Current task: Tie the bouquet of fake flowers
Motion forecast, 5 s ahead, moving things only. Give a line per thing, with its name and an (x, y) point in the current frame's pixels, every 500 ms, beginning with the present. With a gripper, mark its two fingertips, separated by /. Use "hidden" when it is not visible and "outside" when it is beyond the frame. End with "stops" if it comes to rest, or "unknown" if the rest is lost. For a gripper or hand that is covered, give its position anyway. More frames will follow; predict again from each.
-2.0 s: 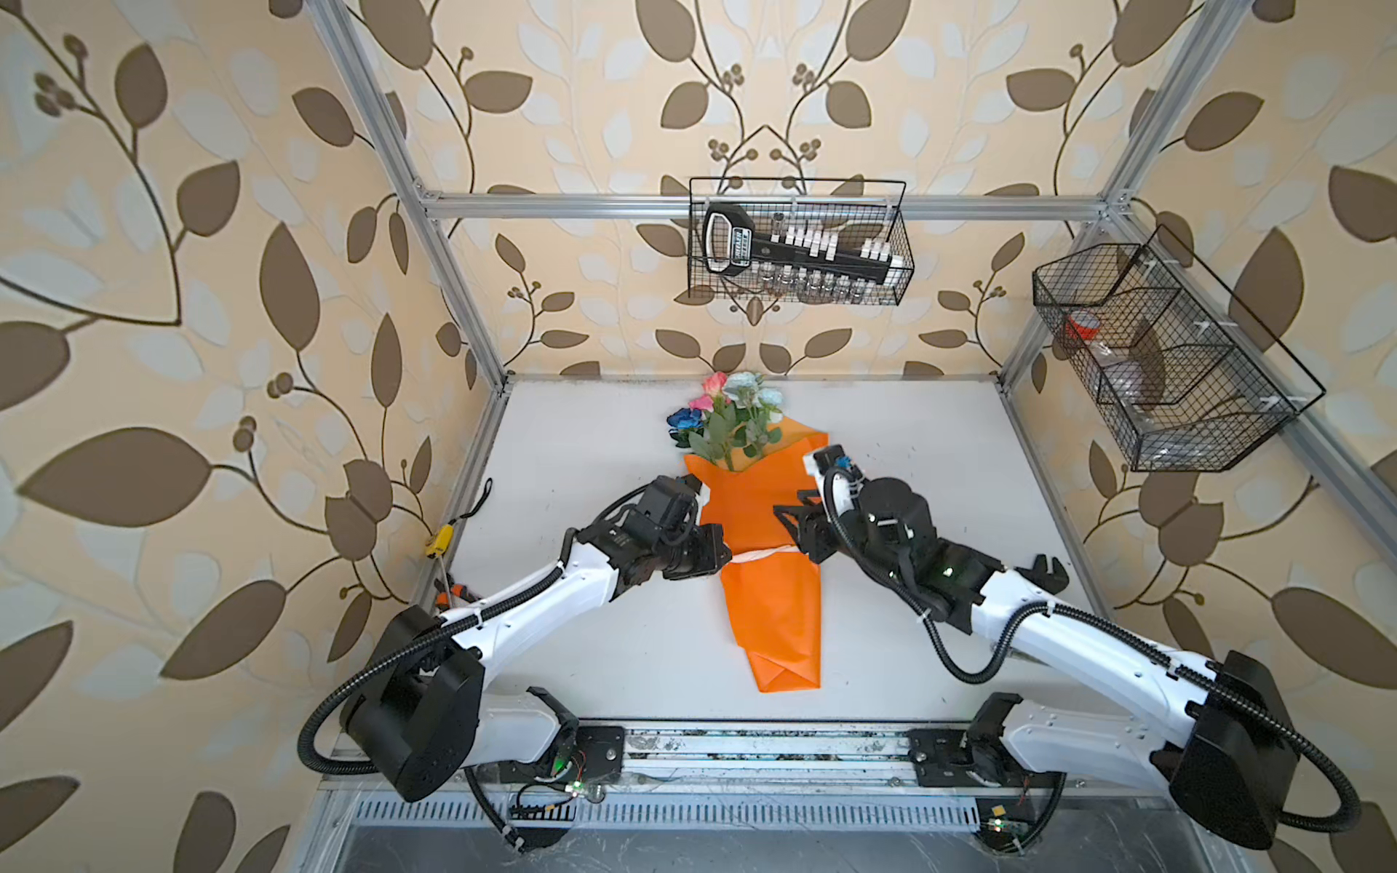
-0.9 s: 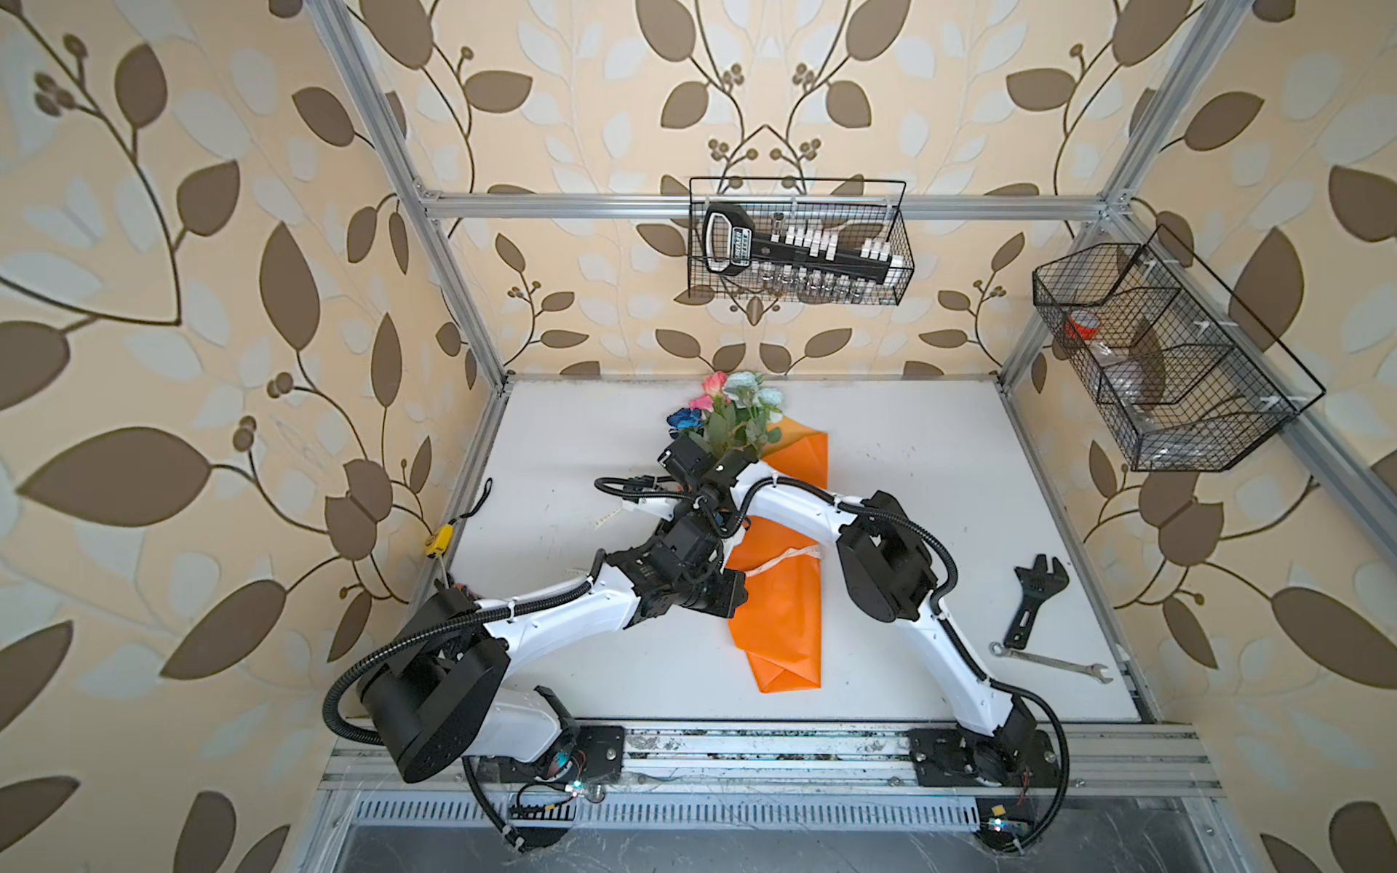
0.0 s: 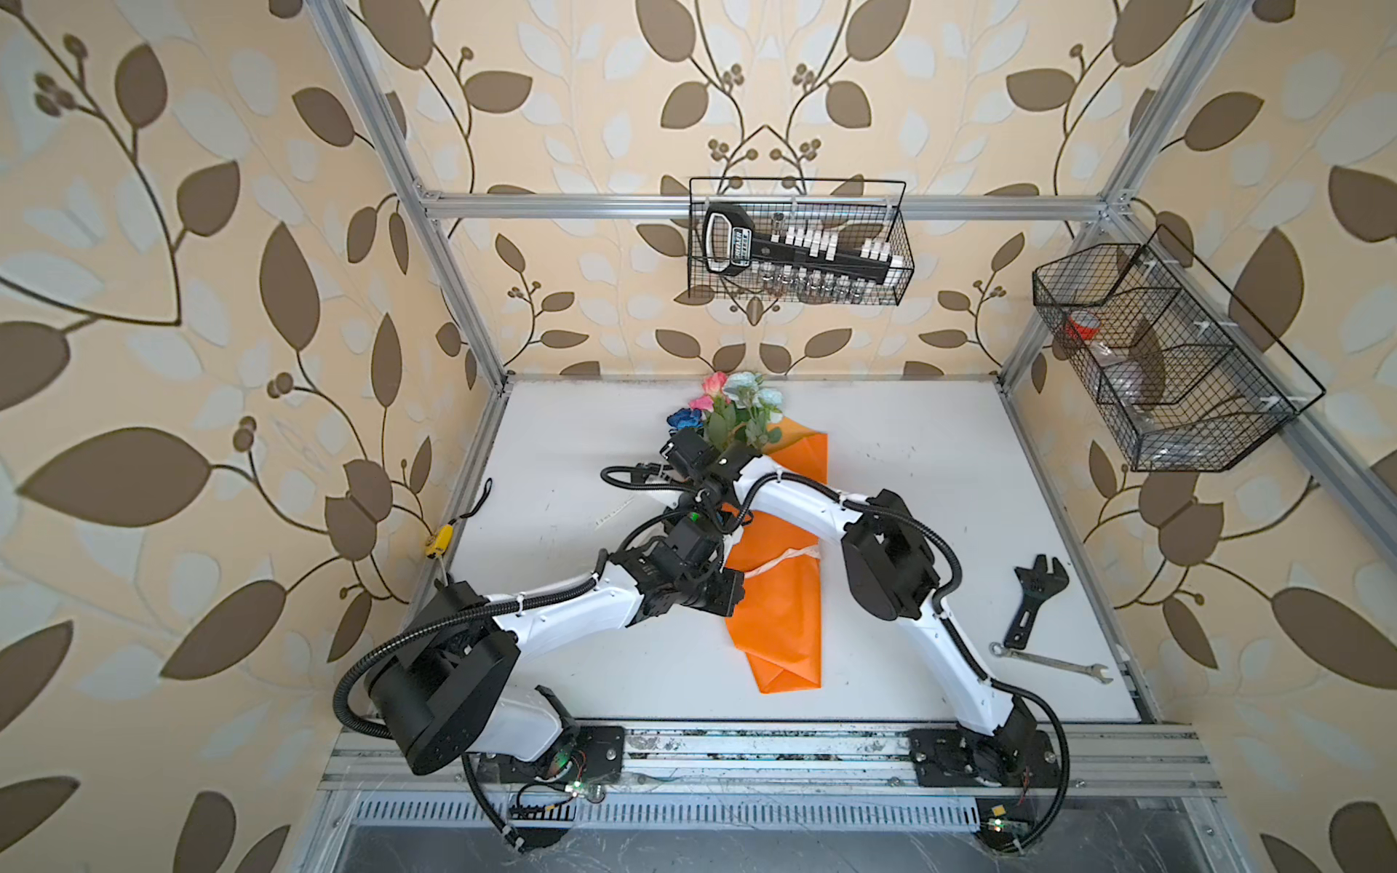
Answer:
cream ribbon: (755, 548) (755, 513) (753, 530) (746, 545) (740, 551) (734, 548) (738, 543) (754, 534) (744, 521) (709, 506) (705, 520)
robot's left gripper: (741, 593)/(742, 593) (728, 553)/(729, 553) (713, 542)/(714, 541) (669, 561)/(670, 560) (638, 565)/(639, 564) (592, 559)/(592, 558) (581, 556)/(582, 555) (666, 487)/(667, 487) (753, 522)/(755, 522) (792, 558)/(793, 559) (790, 565)/(791, 566)
robot's right gripper: (667, 529)/(667, 528) (774, 450)/(775, 449) (854, 482)/(856, 482) (902, 535)/(903, 535) (958, 546)/(959, 547) (953, 547)/(954, 548) (956, 541)/(957, 542) (905, 456)/(906, 456) (788, 411)/(789, 411) (671, 444)/(671, 444) (656, 514)/(667, 505)

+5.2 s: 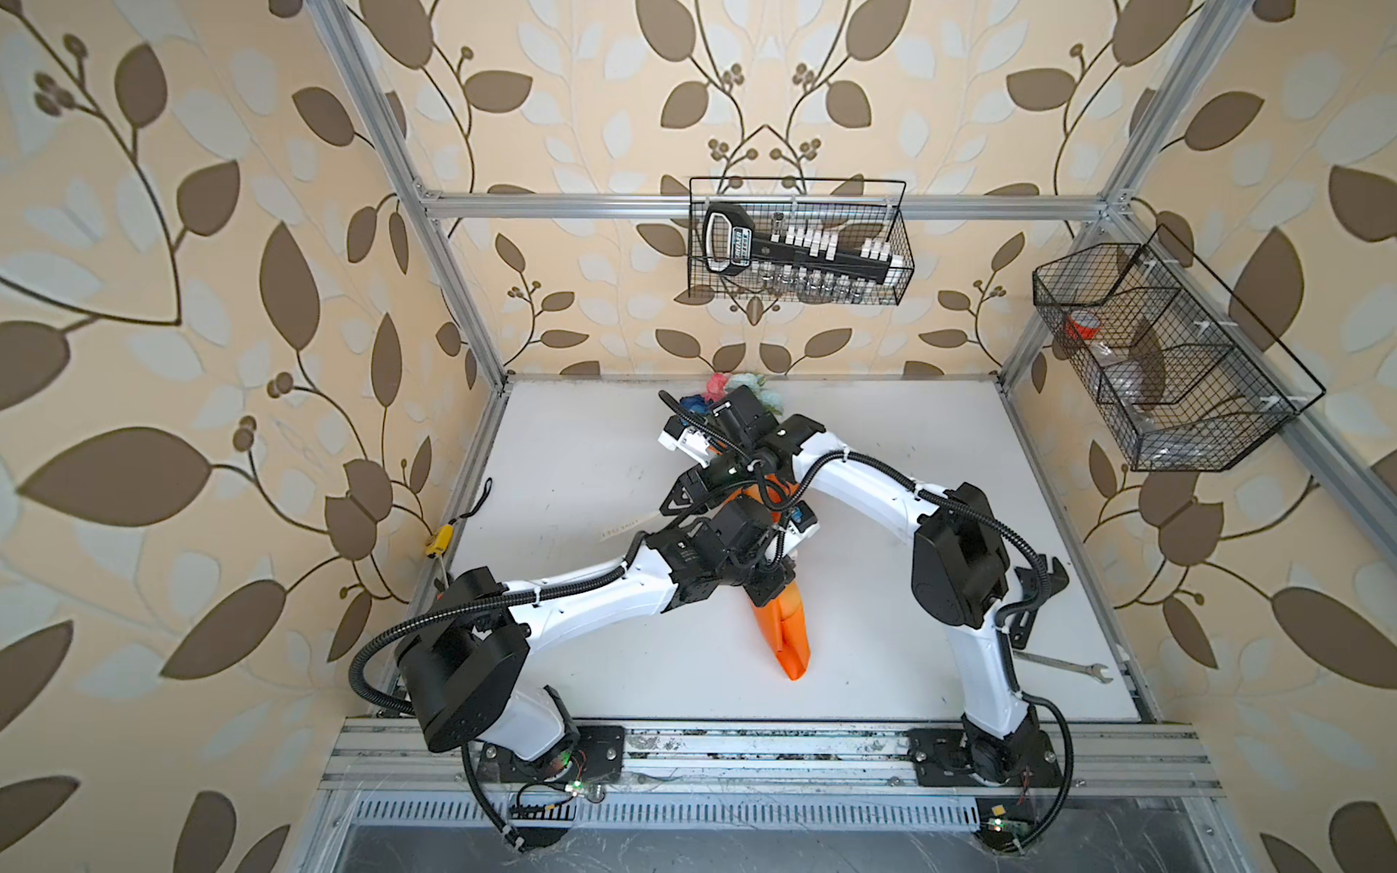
cream ribbon: (703, 526) (729, 554) (713, 550) (718, 542) (723, 536) (721, 535) (722, 543) (743, 557) (763, 557) stops
robot's left gripper: (790, 564)/(791, 565) (772, 540)/(773, 540) (746, 496)/(747, 496) (740, 501)/(741, 501) (739, 500)/(740, 500) (740, 502)/(741, 502) (737, 508)/(738, 508) (730, 509)/(731, 509) (726, 529)/(727, 529) (707, 534)/(708, 534) (705, 512)/(706, 512)
robot's right gripper: (663, 508)/(676, 499) (862, 426)/(887, 436) (750, 567)/(779, 556) (647, 606)/(677, 588) (638, 573)/(669, 559) (643, 560)/(652, 556) (674, 566)/(675, 566) (757, 530)/(758, 530) (848, 531)/(850, 531) (877, 560)/(879, 560) (875, 560)/(876, 560)

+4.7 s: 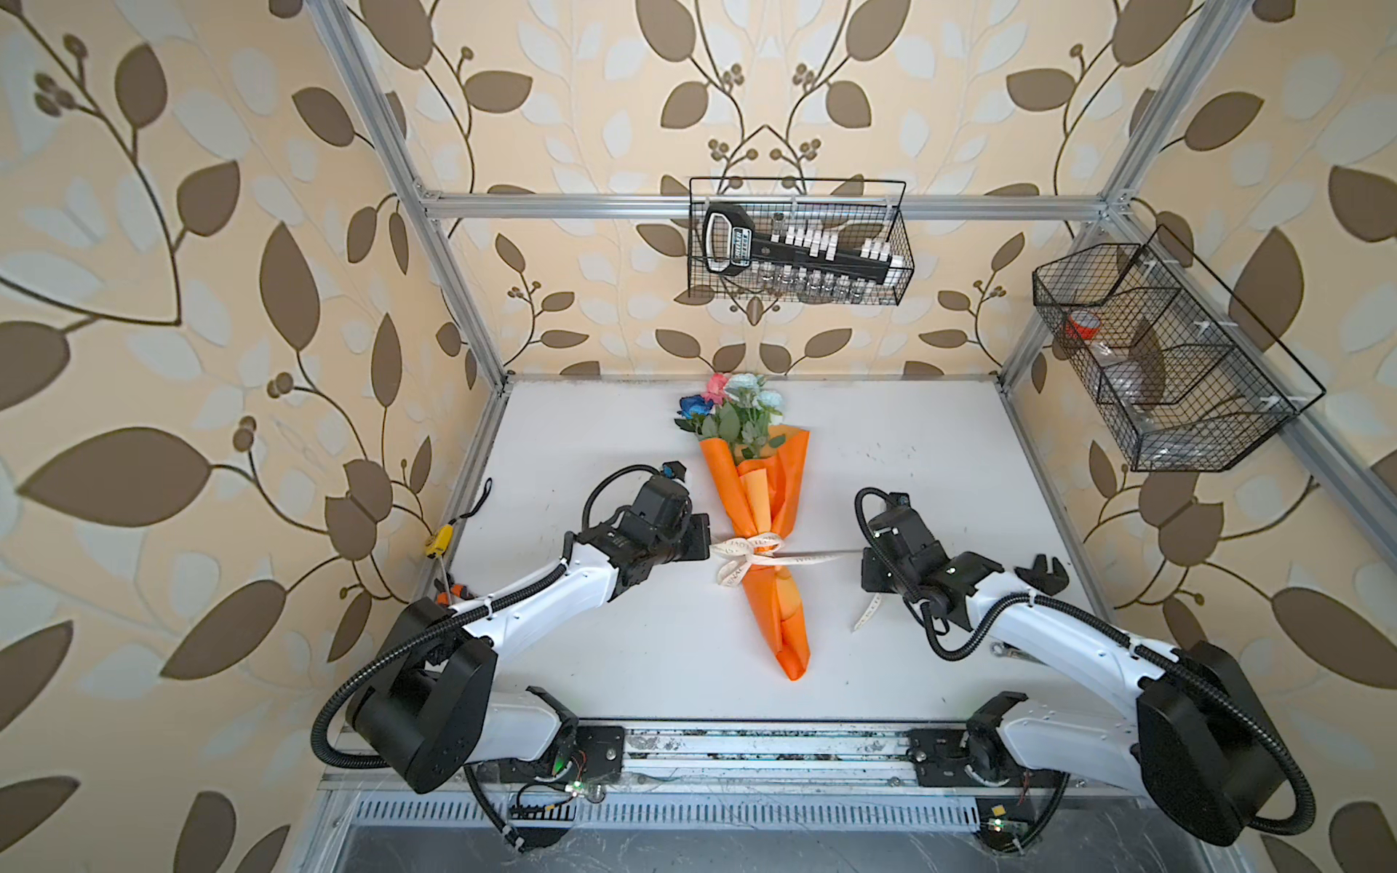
robot's left gripper: (704, 531)/(705, 531) (711, 525)/(712, 525) (685, 567)/(715, 565) (665, 529)/(711, 532) (719, 518)/(751, 544) (748, 516)/(764, 540) (748, 528)/(762, 548) (752, 539)/(759, 548) (756, 547)/(759, 550) (747, 539)/(748, 540) (753, 518)/(755, 519)
robot's right gripper: (876, 562)/(878, 562) (869, 559)/(870, 559) (858, 568)/(859, 568) (851, 567)/(852, 567) (847, 558)/(848, 558) (841, 553)/(843, 553) (841, 562)/(842, 562) (841, 558)/(842, 558) (839, 557)/(840, 557) (848, 546)/(849, 546) (856, 569)/(858, 569)

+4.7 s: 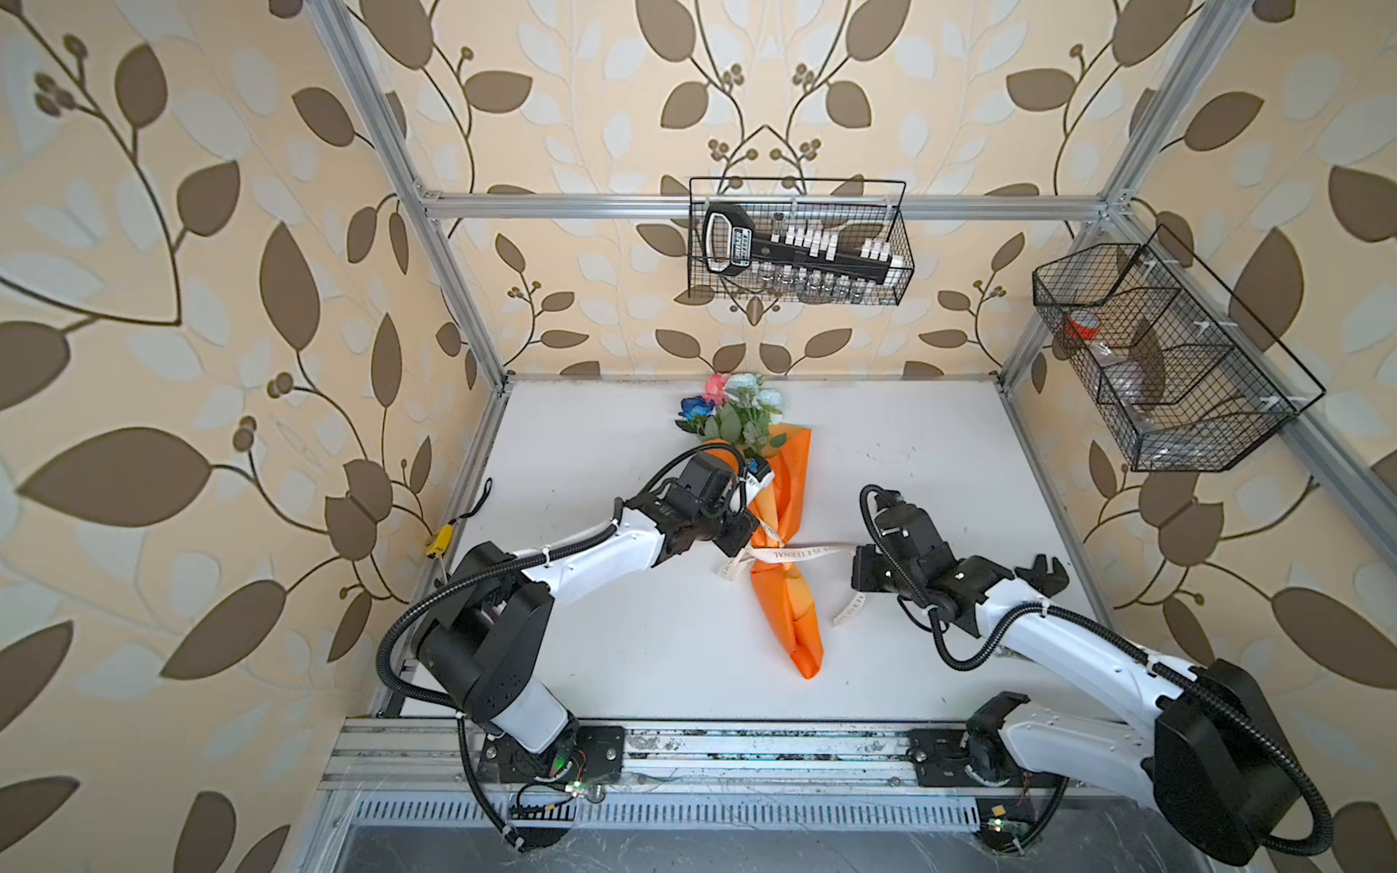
cream ribbon: (781, 561) (780, 562) (773, 563) (767, 562) (771, 561) (776, 563) (781, 565) (780, 565) (772, 566) (762, 567) (753, 567)
robot's right gripper: (855, 560)/(856, 560) (852, 575)/(863, 576) (773, 554)/(779, 552) (755, 569)/(758, 568) (751, 544)/(753, 543) (767, 544)/(777, 539) (820, 540)/(842, 535) (808, 573)/(833, 564) (798, 568)/(800, 567) (790, 545)/(791, 545) (761, 567)/(762, 566)

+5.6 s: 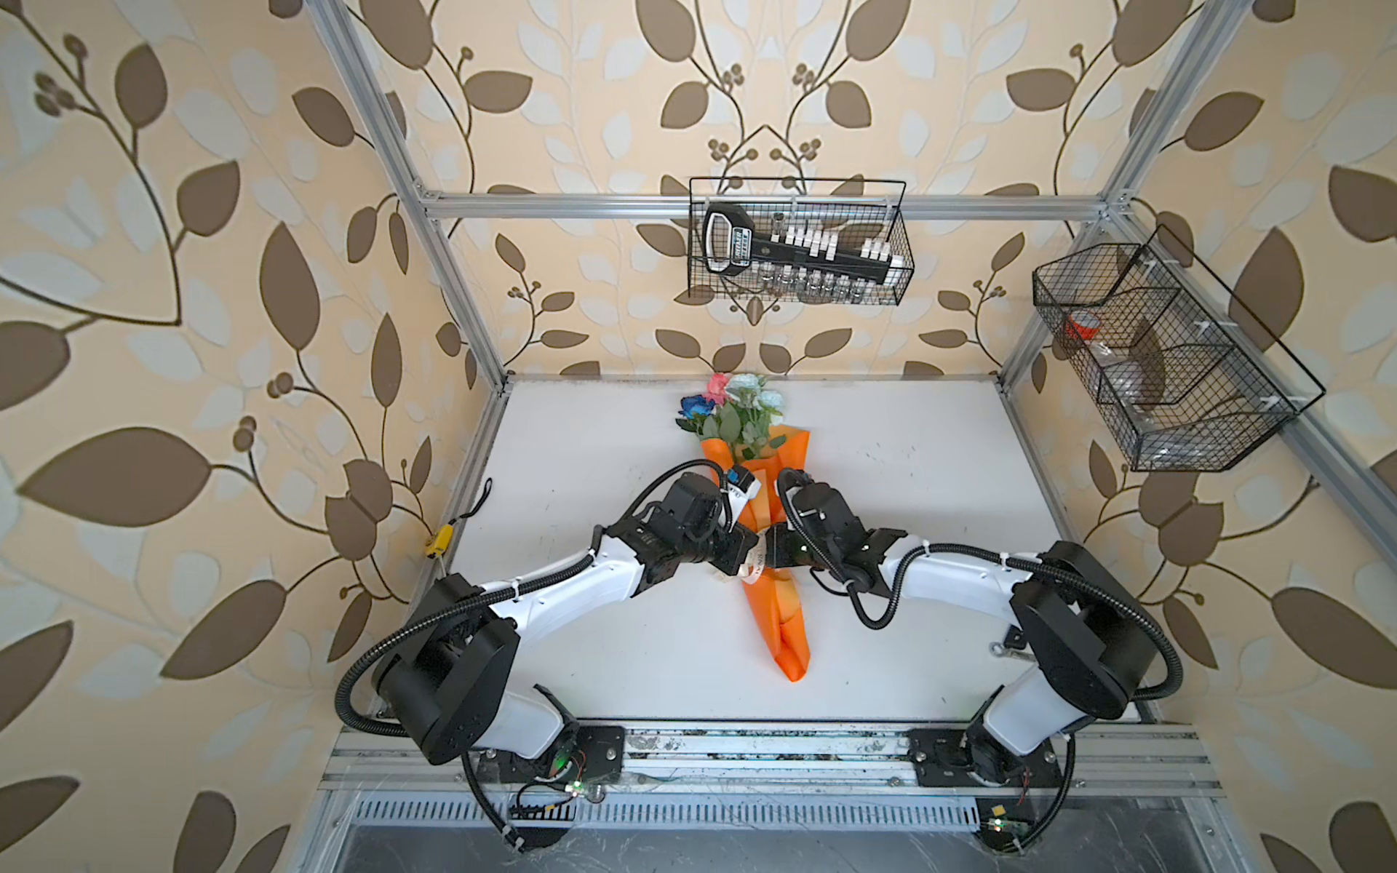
robot's right gripper: (760, 539)/(761, 539) (766, 548)/(767, 548) (762, 542)/(763, 542) (761, 544)/(768, 544) (772, 553)/(785, 553) (780, 558)/(793, 559) (763, 567)/(781, 569) (757, 560)/(768, 561) (757, 543)/(759, 543) (754, 539)/(755, 539) (746, 528)/(747, 528)

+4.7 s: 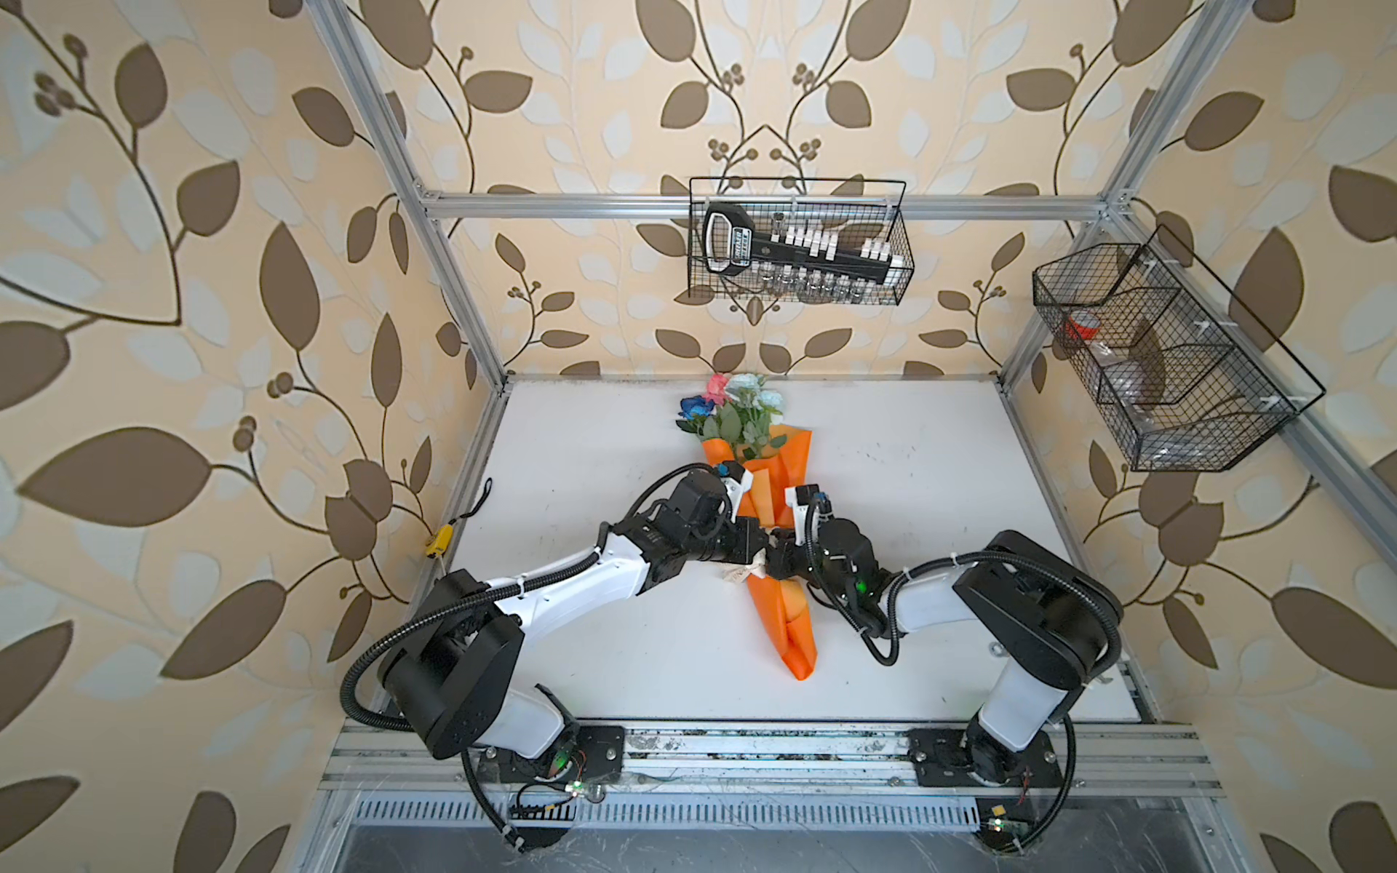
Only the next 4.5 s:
robot's left gripper: (767, 539)/(768, 539) (739, 548)/(759, 543) (706, 524)/(723, 518) (725, 520)/(732, 520) (730, 530)/(737, 530) (731, 537)/(742, 537) (736, 540)/(745, 540) (736, 530)/(737, 530) (727, 518)/(728, 518) (745, 517)/(746, 518)

